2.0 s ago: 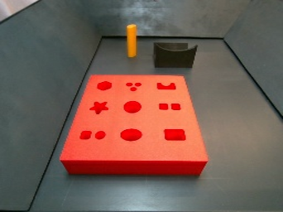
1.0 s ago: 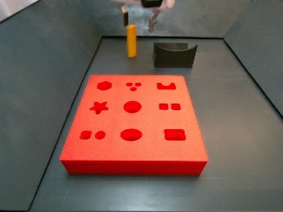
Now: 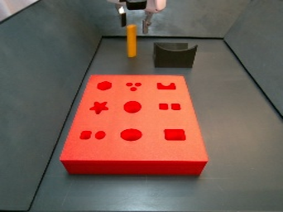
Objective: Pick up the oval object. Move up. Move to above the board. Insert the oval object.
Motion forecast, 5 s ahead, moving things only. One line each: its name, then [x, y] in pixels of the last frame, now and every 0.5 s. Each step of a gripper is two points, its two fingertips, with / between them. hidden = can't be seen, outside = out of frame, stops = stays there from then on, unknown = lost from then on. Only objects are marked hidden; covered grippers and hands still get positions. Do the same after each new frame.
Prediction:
yellow oval peg: [131, 41] [132, 41] [132, 40] [130, 40] [131, 37] [128, 24] [122, 4] [118, 0] [120, 0] [126, 0] [132, 0]
gripper: [146, 33]/[126, 27] [145, 37]/[126, 31] [138, 35]/[130, 33] [136, 36]/[128, 33] [138, 34]/[129, 31] [137, 18]/[128, 16] outside outside outside outside outside

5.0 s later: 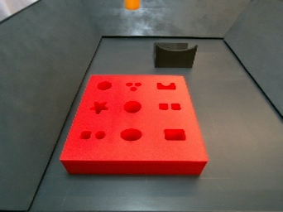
yellow oval peg: [132, 0] [134, 0] [134, 0] [132, 23] [133, 34] [133, 46] [132, 65] [136, 91] [134, 103] [130, 111] [129, 115]
gripper: outside outside outside [146, 5]/outside [140, 30]/[130, 22] [141, 41]/[135, 32] [135, 62]/[136, 51] [141, 90]/[142, 76] [139, 104]/[141, 88] [138, 113]/[140, 96] [127, 115]/[131, 97]

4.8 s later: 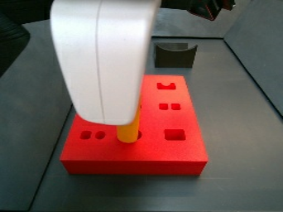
yellow oval peg: [128, 116] [130, 114] [132, 113] [134, 112] [133, 112] [132, 113] [130, 113] [129, 114] [136, 122] [137, 127] [138, 131]
gripper: [130, 115]/[133, 98] [128, 114]/[131, 97] [137, 111]/[140, 95] [137, 111]/[139, 95] [136, 112]/[138, 95] [135, 112]/[137, 96] [132, 112]/[135, 95] [132, 113]/[135, 96] [138, 121]/[140, 104] [139, 130]/[140, 113] [135, 132]/[137, 116]

